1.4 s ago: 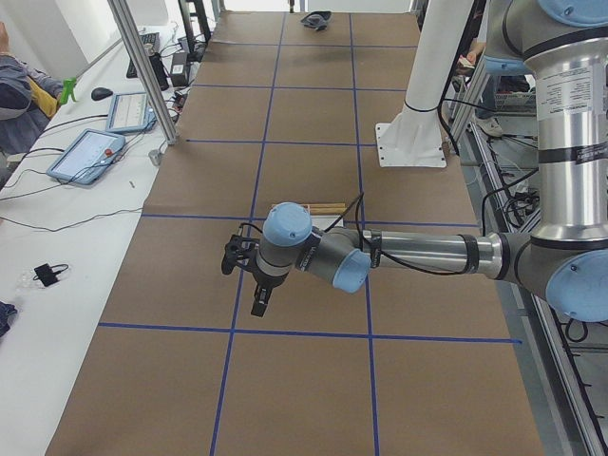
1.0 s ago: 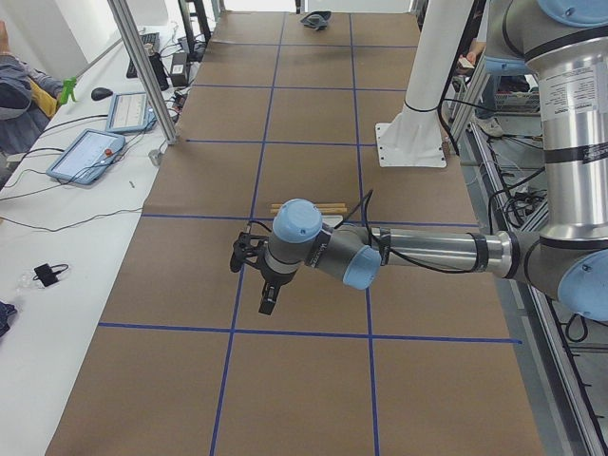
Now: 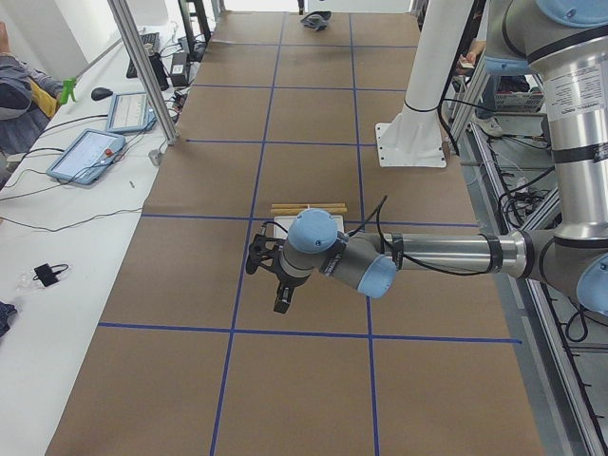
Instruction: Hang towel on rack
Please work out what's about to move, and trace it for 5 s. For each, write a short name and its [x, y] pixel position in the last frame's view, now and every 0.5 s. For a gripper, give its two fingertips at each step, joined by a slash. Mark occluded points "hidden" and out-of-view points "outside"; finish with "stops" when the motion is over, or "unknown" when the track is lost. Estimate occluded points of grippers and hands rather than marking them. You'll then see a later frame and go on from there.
grey and blue towel: [316, 20] [316, 20] [316, 20] [316, 20] [316, 20] [316, 20] [316, 20] [314, 20] [305, 21] [295, 28] [283, 39]
robot's left gripper: [278, 304]/[287, 272] [279, 301]/[287, 269] [279, 297]/[286, 265] [279, 294]/[286, 261] [279, 290]/[285, 257] [279, 288]/[285, 255] [279, 287]/[285, 255] [278, 285]/[284, 253] [273, 257]/[274, 224] [258, 211]/[256, 179] [246, 175]/[246, 146]
robot's right gripper: [303, 11]/[302, 3] [306, 14]/[304, 5] [312, 8]/outside [320, 14]/[317, 5] [327, 15]/[324, 7] [329, 12]/[326, 5] [330, 13]/[329, 8] [326, 10]/[326, 10] outside outside [281, 8]/[281, 8]

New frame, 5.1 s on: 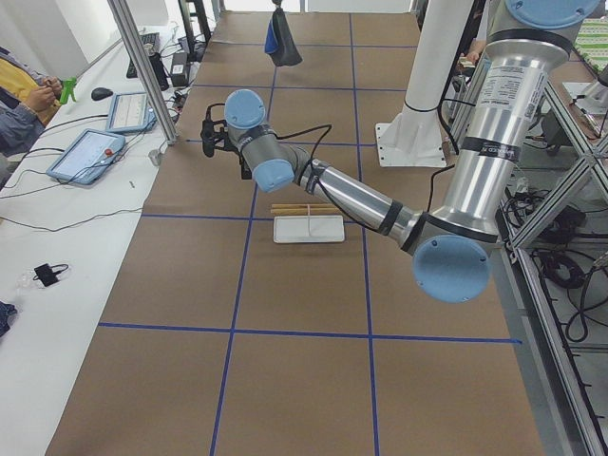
grey and blue towel: [281, 41] [277, 57] [272, 73] [270, 78] [269, 78] stops
robot's left gripper: [246, 172]/[245, 143] [256, 146]/[244, 121] [275, 114]/[255, 97] [281, 103]/[260, 90] [286, 98]/[265, 87] [289, 97]/[267, 85] [289, 92]/[268, 82] [287, 89]/[267, 81] [278, 86]/[272, 84] [277, 88]/[277, 88] [278, 88]/[268, 84]
robot's right gripper: [280, 11]/[280, 11] [278, 34]/[279, 34] [269, 47]/[270, 47] [264, 50]/[264, 50] [263, 49]/[264, 49] [262, 47]/[263, 47] [261, 45]/[261, 45] [261, 44]/[262, 44] [261, 44]/[262, 44] [261, 44]/[261, 44] [256, 39]/[257, 39]

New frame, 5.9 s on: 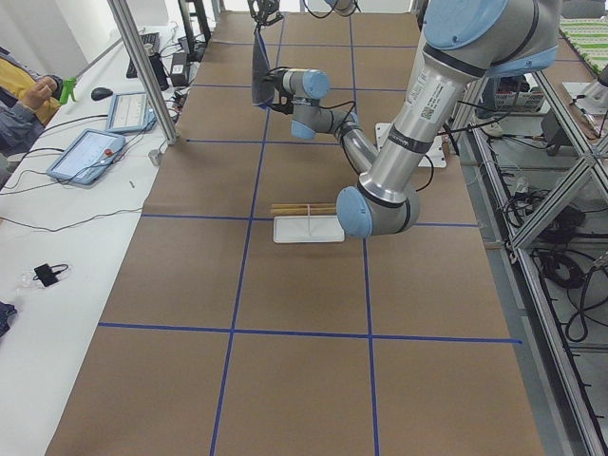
grey and blue towel: [262, 72] [265, 71] [269, 71] [272, 76] [274, 91] [276, 106] [278, 125] [282, 151] [287, 177] [291, 204] [295, 211]
robot's left gripper: [277, 82]/[256, 77] [276, 79]/[256, 75] [278, 79]/[257, 75] [271, 78]/[260, 75] [264, 77]/[264, 77] [265, 78]/[265, 78] [275, 96]/[275, 96] [299, 133]/[298, 133] [302, 175]/[302, 175] [294, 207]/[294, 206] [291, 217]/[291, 216]
robot's right gripper: [256, 34]/[256, 35] [259, 34]/[259, 34] [263, 34]/[264, 34] [270, 35]/[270, 35] [272, 34]/[274, 35] [265, 30]/[282, 38] [266, 32]/[287, 41] [271, 41]/[288, 43] [275, 46]/[290, 44] stops

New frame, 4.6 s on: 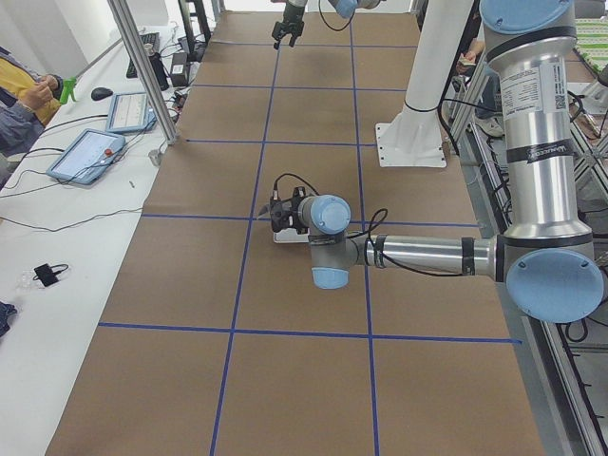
robot's left gripper: [293, 210]/[293, 209] [291, 219]/[291, 218] [290, 232]/[288, 213] [272, 257]/[270, 226] [244, 304]/[252, 273] [239, 329]/[252, 299] [252, 320]/[261, 287] [263, 295]/[271, 263] [265, 295]/[276, 263] [263, 294]/[274, 263] [260, 292]/[273, 261]
robot's right gripper: [276, 47]/[291, 45] [276, 47]/[291, 45] [276, 46]/[290, 43] [277, 41]/[288, 36] [278, 25]/[286, 17] [285, 9]/[287, 2] [300, 8]/[298, 1] stops

